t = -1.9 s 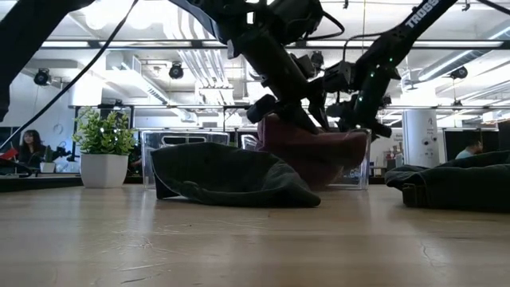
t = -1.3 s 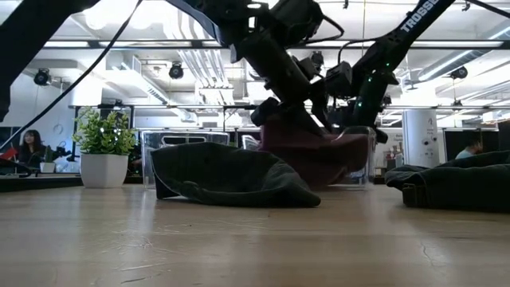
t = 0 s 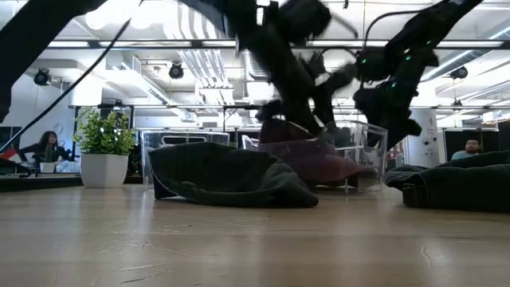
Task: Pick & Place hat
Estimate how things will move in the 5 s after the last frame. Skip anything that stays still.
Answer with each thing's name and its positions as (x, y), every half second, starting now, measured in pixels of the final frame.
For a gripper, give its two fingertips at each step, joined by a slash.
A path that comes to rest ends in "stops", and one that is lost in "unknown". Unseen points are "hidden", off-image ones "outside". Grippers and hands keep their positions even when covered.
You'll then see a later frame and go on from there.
pink baseball cap: (309, 156) (309, 156) (309, 156) (306, 159) (301, 161) (293, 161) (294, 161) (299, 161) (310, 162) stops
dark green baseball cap: (227, 176) (227, 176) (227, 176) (223, 176) (220, 176) stops
clear plastic bin: (316, 157) (316, 157) (316, 157) (308, 159) (299, 161) (290, 161) (290, 161) (297, 161) (311, 161) stops
robot's left gripper: (327, 135)/(336, 131) (278, 113)/(288, 111) (263, 153)/(273, 152) (261, 151)/(269, 150) (256, 147)/(264, 146) (255, 107)/(262, 106) (247, 139)/(254, 140) (258, 149)/(266, 149) (259, 127)/(266, 126) (228, 90)/(232, 87) (185, 152)/(190, 155)
robot's right gripper: (369, 151)/(379, 157) (359, 149)/(368, 154) (346, 156)/(354, 160) (356, 157)/(363, 163) (333, 157)/(342, 162) (353, 135)/(361, 138) (373, 136)/(381, 140) (377, 142)/(386, 146) (376, 139)/(384, 144) (375, 124)/(379, 134) (374, 124)/(376, 139)

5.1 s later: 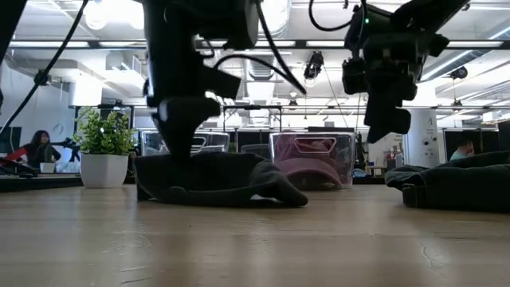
dark green baseball cap: (217, 179) (228, 178) (228, 178) (228, 178) (228, 178) (228, 178) (228, 178) (227, 178) (225, 179) (194, 178) (200, 183)
clear plastic bin: (186, 160) (186, 160) (186, 160) (186, 160) (191, 160) (203, 160) (208, 160) stops
robot's left gripper: (181, 163)/(185, 168) (209, 95)/(212, 94) (214, 112)/(221, 109) (223, 143)/(230, 142) (223, 162)/(231, 162) (245, 159)/(252, 158) (251, 106)/(258, 103) (233, 99)/(237, 93) (187, 196)/(192, 196) (145, 120)/(150, 126) (168, 192)/(180, 193)
robot's right gripper: (369, 125)/(371, 142) (338, 114)/(346, 130) (332, 118)/(343, 133) (341, 125)/(351, 137) (340, 126)/(350, 138) (348, 130)/(357, 141) (348, 128)/(357, 140) (334, 142)/(342, 156) (326, 157)/(334, 170) (319, 152)/(329, 167) (314, 149)/(325, 164)

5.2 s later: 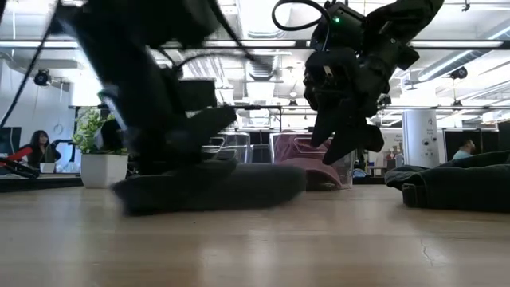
dark green baseball cap: (207, 187) (204, 185) (201, 184) (200, 168) (228, 126) (258, 120) (269, 140) (258, 122) (251, 112) (245, 69) (229, 41)
dark gray baseball cap: (472, 183) (469, 184) (467, 184) (459, 184) (454, 183) stops
robot's left gripper: (169, 236)/(179, 240) (188, 159)/(195, 158) (161, 157)/(168, 158) (183, 191)/(191, 189) (193, 94)/(199, 91) (177, 37)/(184, 31) (186, 121)/(194, 106) (234, 146)/(243, 134) (271, 133)/(279, 119) (272, 104)/(279, 88) (238, 29)/(243, 12)
robot's right gripper: (315, 148)/(326, 164) (346, 136)/(359, 163) (311, 152)/(333, 184) (266, 128)/(282, 159) (296, 112)/(296, 112) (311, 101)/(310, 101) (363, 163)/(362, 163) (326, 126)/(325, 125) (308, 115)/(307, 115) (275, 84)/(275, 83) (274, 57)/(273, 57)

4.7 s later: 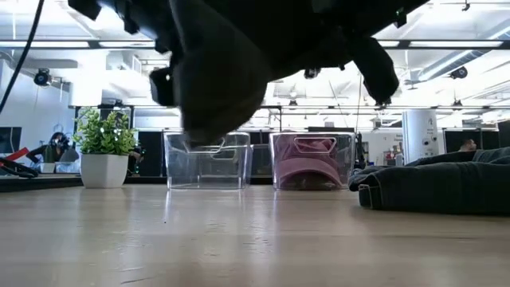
dark green baseball cap: (243, 52) (219, 33) (227, 12) (214, 64) (226, 112) (220, 142) (216, 154) (213, 156) stops
robot's left gripper: (258, 74)/(264, 58) outside outside outside outside (141, 21)/(147, 16) (120, 53)/(126, 47) (126, 48)/(132, 43) (125, 49)/(131, 43) (134, 76)/(142, 69) (140, 75)/(148, 67)
robot's right gripper: (275, 71)/(275, 71) (274, 52)/(274, 51) (264, 16)/(264, 16) (242, 44)/(242, 44) (238, 87)/(238, 87) (221, 116)/(221, 116) (197, 130)/(200, 132) (174, 121)/(188, 131) (189, 89)/(203, 102) (236, 113)/(245, 115) (237, 145)/(244, 144)

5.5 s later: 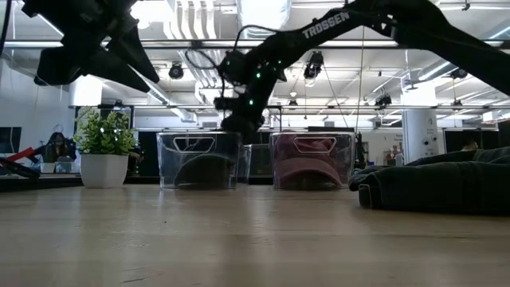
dark gray baseball cap: (454, 183) (454, 183) (454, 183) (454, 183) (454, 183) (454, 183) (454, 183) (436, 185) (404, 188) (379, 188) (334, 188)
clear plastic bin: (202, 160) (206, 160) (210, 160) (213, 161) stops
robot's left gripper: (149, 87)/(157, 79) (157, 86)/(165, 78) (162, 86)/(171, 79) (163, 86)/(171, 79) (184, 75)/(191, 67) (214, 62)/(219, 52) (273, 70)/(278, 57) (363, 103)/(373, 93) (343, 131)/(353, 123) (333, 161)/(341, 154) (314, 188)/(322, 182)
robot's right gripper: (230, 156)/(235, 152) (245, 154)/(248, 151) (228, 122)/(232, 121) (239, 149)/(243, 146) (267, 88)/(272, 91) (377, 92)/(381, 95) outside (473, 146)/(485, 158) (449, 113)/(457, 127) (494, 162)/(505, 179) (469, 175)/(481, 197)

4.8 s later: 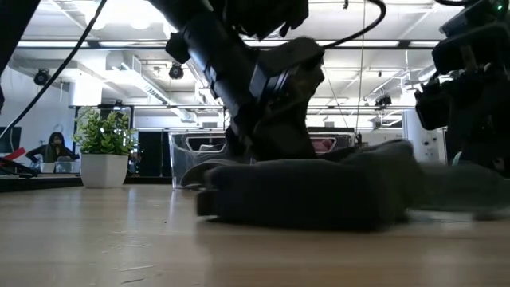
dark gray baseball cap: (351, 189) (309, 187) (275, 155) (296, 86) (319, 104) (311, 95) (297, 70) (292, 64) (287, 54) (277, 34) (267, 20)
robot's left gripper: (315, 183)/(323, 177) (323, 185)/(331, 179) (309, 149)/(317, 143) outside outside (363, 87)/(374, 67) (333, 81)/(343, 66) (205, 76)/(213, 70) (223, 123)/(234, 113) (295, 55)/(303, 35) outside
robot's right gripper: (455, 140)/(465, 166) (431, 164)/(441, 191) (371, 107)/(372, 130) (349, 80)/(348, 80) (370, 91)/(369, 91) (391, 99)/(391, 98) (364, 51)/(363, 50) (370, 67)/(370, 67) (367, 61)/(366, 60) (325, 45)/(324, 45) (319, 32)/(319, 31)

